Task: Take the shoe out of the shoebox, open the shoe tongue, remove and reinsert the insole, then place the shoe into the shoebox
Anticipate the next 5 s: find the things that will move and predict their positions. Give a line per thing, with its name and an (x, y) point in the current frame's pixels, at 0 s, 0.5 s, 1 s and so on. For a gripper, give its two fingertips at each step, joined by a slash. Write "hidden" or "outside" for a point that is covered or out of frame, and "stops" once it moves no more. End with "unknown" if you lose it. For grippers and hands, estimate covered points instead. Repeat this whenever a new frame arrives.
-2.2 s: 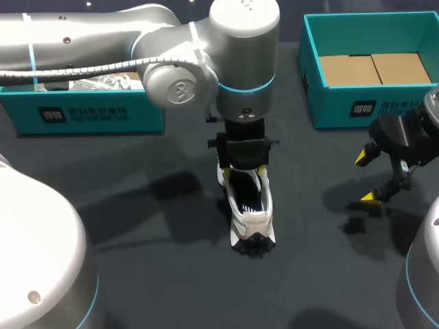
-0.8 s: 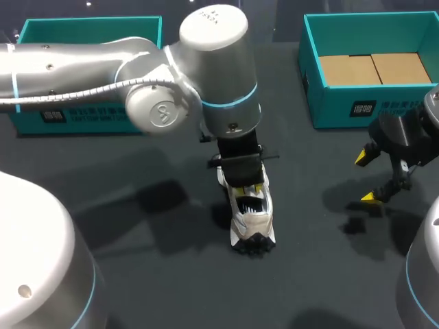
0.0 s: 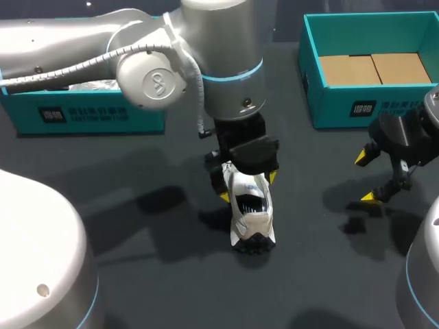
beige sneaker: (247, 195) (247, 195) (247, 195) (247, 195) (247, 195) (249, 192) (251, 188) (253, 185) (246, 160) (231, 121) (216, 96)
robot's left gripper: (265, 183)/(229, 199) (265, 187)/(238, 215) (258, 187)/(249, 222) (258, 195)/(257, 230) (257, 210)/(260, 245) (257, 220)/(260, 254) (255, 227)/(258, 251) (258, 237)/(259, 243) (254, 218)/(254, 224) (223, 161)/(223, 166) (215, 151)/(215, 157)

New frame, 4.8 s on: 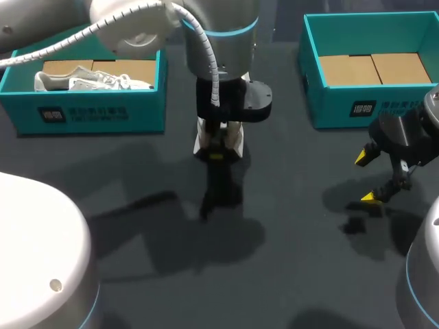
beige sneaker: (222, 104) (198, 77) (144, 36) (118, 28) (84, 12) (65, 2) (72, 1) (75, 1) (78, 1) (81, 16) (84, 31)
robot's left gripper: (217, 152)/(217, 158) (192, 117)/(190, 122) (125, 61)/(123, 66) (102, 57)/(100, 61) (54, 26)/(52, 30) (47, 10)/(44, 14) (40, 11)/(35, 14) (23, 11)/(16, 12) (17, 3)/(10, 3) (18, 12)/(12, 11) (31, 32)/(25, 31)

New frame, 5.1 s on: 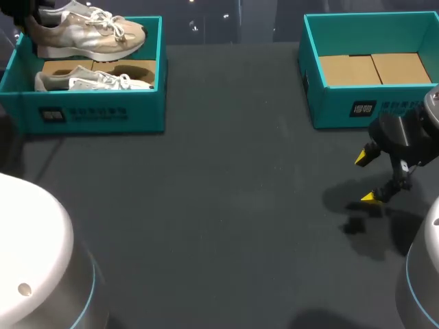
beige sneaker: (85, 34) (91, 42) (97, 50) (102, 57) stops
robot's left gripper: (32, 35)/(26, 34) (42, 42)/(36, 41) (48, 48)/(42, 47) (53, 55)/(47, 54) (60, 58)/(45, 57) (67, 42)/(36, 42) (57, 32)/(23, 33) (45, 48)/(9, 48) (45, 66)/(9, 67) (50, 79)/(16, 79) (52, 87)/(21, 87)

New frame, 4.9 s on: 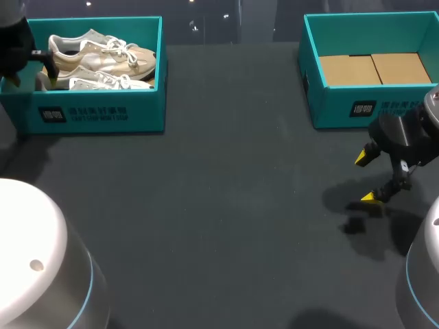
white and navy sneaker: (93, 91) (93, 91) (93, 91) (92, 90) (88, 81) (78, 69) (70, 48) (72, 33) (93, 48) (105, 69) (134, 98)
robot's left gripper: (53, 86)/(20, 86) (54, 94)/(28, 92) (48, 99)/(35, 98) (46, 97)/(34, 96) (39, 93)/(34, 92) (26, 81)/(22, 81) (13, 53)/(8, 53) (4, 33)/outside (25, 46)/(19, 45) (36, 70)/(31, 69) (48, 87)/(42, 85)

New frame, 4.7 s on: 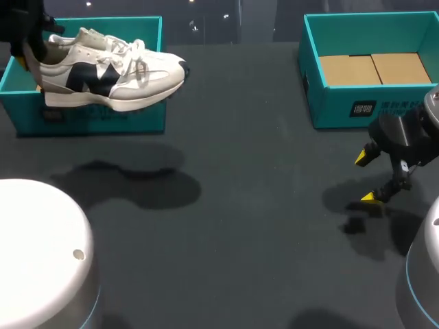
white and navy sneaker: (105, 74) (153, 114) (190, 148) (214, 172) (237, 197) (248, 207) (250, 206) stops
robot's left gripper: (35, 71)/(29, 70) (71, 107)/(66, 106) (123, 143)/(118, 142) (158, 168)/(154, 167) (174, 186)/(169, 185) (185, 192)/(181, 191) (194, 194)/(184, 192) (206, 180)/(169, 179) (185, 163)/(144, 170) (167, 156)/(131, 175) (157, 154)/(130, 182)

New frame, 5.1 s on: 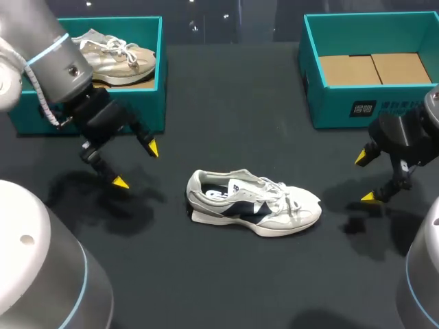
robot's left gripper: (152, 160)/(127, 188) (131, 173)/(115, 204) (126, 175)/(118, 209) (136, 179)/(130, 213) (153, 176)/(146, 210) (171, 175)/(163, 207) (187, 179)/(181, 209) (198, 182)/(193, 212) (209, 185)/(204, 215) (219, 187)/(214, 217) (219, 188)/(217, 215)

